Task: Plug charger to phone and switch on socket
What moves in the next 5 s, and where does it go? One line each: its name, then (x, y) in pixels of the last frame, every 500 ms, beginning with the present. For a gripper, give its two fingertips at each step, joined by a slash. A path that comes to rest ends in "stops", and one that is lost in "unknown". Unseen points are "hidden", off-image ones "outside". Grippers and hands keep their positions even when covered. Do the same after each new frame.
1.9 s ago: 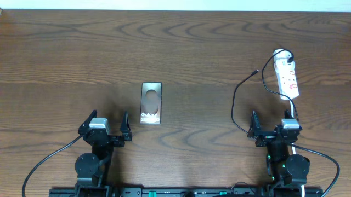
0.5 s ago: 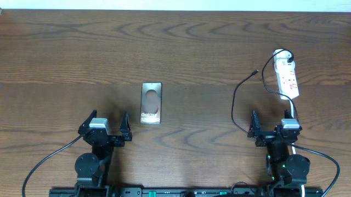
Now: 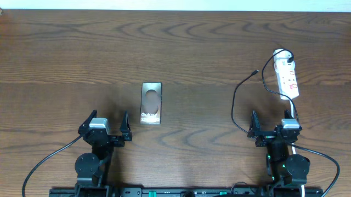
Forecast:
robot's left gripper: (97, 111)/(126, 113) (97, 111)/(126, 113) (97, 111)/(126, 113) (96, 112)/(125, 113) (97, 111)/(126, 113) (104, 112)/(131, 114) (111, 99)/(137, 102) (124, 87)/(152, 93) (132, 90)/(159, 96) (138, 90)/(163, 93) (140, 97)/(164, 98)

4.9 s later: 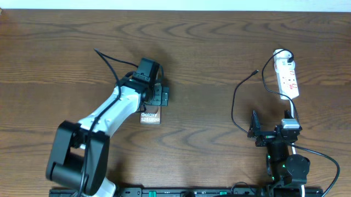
Galaxy smartphone: (151, 103) (151, 103) (151, 103) (151, 103) (150, 103) (150, 103) (151, 103) (153, 100) (161, 100) (167, 102) (173, 104)
robot's left gripper: (140, 95)/(164, 97) (139, 96)/(162, 97) (139, 97)/(163, 98) (140, 99)/(163, 100) (142, 100)/(161, 102) (143, 101)/(161, 101) (143, 101)/(161, 100) (144, 97)/(163, 95) (153, 98)/(171, 95) (162, 102)/(179, 97) (167, 104)/(183, 98)

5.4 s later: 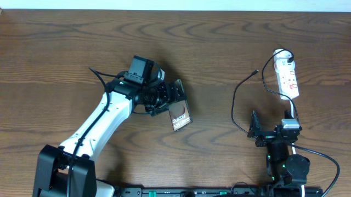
Galaxy smartphone: (177, 105) (177, 102) (179, 102) (180, 102) (180, 102) (180, 102) (181, 100) (181, 95) (181, 91) stops
robot's left gripper: (170, 106)/(185, 97) (170, 103)/(182, 91) (175, 105)/(185, 91) (175, 105)/(186, 92) (176, 105)/(186, 92) (176, 105)/(186, 92) (175, 105)/(186, 92) (176, 95)/(187, 83) stops
robot's right gripper: (254, 112)/(284, 111) (254, 112)/(284, 111) (254, 112)/(284, 111) (254, 112)/(284, 111) (254, 112)/(284, 111) (254, 112)/(284, 111) (254, 112)/(284, 111) (254, 112)/(284, 111) (254, 112)/(284, 111) (253, 110)/(276, 112) (244, 114)/(259, 113)

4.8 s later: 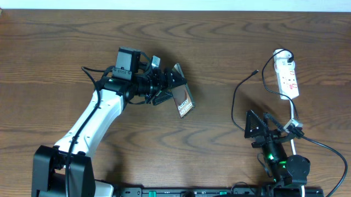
Galaxy smartphone: (181, 91) (181, 91) (181, 91) (181, 91) (181, 91) (181, 91) (181, 91) (182, 92) (188, 95) (206, 99) (228, 110)
robot's left gripper: (174, 93)/(185, 82) (174, 93)/(185, 82) (174, 93)/(185, 81) (174, 93)/(185, 81) (174, 93)/(185, 81) (174, 93)/(185, 81) (174, 93)/(185, 81) (174, 93)/(185, 81) (175, 91)/(184, 81) (156, 82)/(170, 70) (122, 101)/(145, 93)
robot's right gripper: (249, 111)/(264, 113) (236, 121)/(253, 118) (234, 129)/(254, 123) (228, 132)/(245, 122) (212, 127)/(231, 117) (184, 125)/(208, 109) (173, 102)/(196, 92) (178, 98)/(184, 95) (182, 98)/(182, 98) (212, 102)/(213, 102) (232, 110)/(232, 110)

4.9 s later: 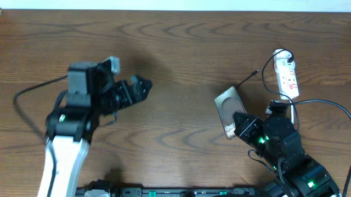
Galaxy smartphone: (232, 112) (212, 104) (196, 104) (181, 101) (173, 101) (168, 102) (164, 103) (162, 101) (164, 99) (157, 98) (150, 100)
robot's left gripper: (128, 94)/(150, 85) (110, 127)/(135, 117) (135, 119)/(152, 108) (146, 115)/(158, 99) (157, 102)/(165, 92) (163, 102)/(168, 96) (162, 100)/(166, 94) (163, 94)/(165, 90) (164, 92)/(164, 91) (157, 89)/(158, 88) (148, 95)/(149, 94)
robot's right gripper: (235, 114)/(236, 114) (216, 104)/(216, 104) (203, 108)/(203, 108) (190, 103)/(190, 103) (178, 106)/(178, 106) (175, 106)/(175, 106) (173, 105)/(173, 105) (172, 105)/(172, 105) (173, 103)/(173, 103) (171, 103)/(169, 109) (171, 106)/(186, 109)

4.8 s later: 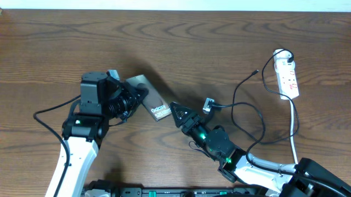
Galaxy smartphone: (149, 97) (153, 104) (159, 104) (163, 102) stops
black charger cable: (266, 98) (266, 98) (266, 98) (266, 98) (266, 98) (266, 98) (266, 98) (266, 98) (264, 99) (259, 100) (256, 102)
robot's left gripper: (146, 92)/(147, 91) (152, 100)/(152, 99) (158, 95)/(159, 94) (162, 96)/(162, 96) stops
robot's right gripper: (171, 104)/(177, 108) (188, 105)/(207, 109) (236, 91)/(262, 104) (227, 82)/(249, 92) (227, 71)/(246, 78) (245, 77)/(260, 87) (248, 73)/(257, 81) (246, 74)/(251, 77) (241, 75)/(244, 76) (226, 75)/(229, 75) (212, 91)/(215, 90)

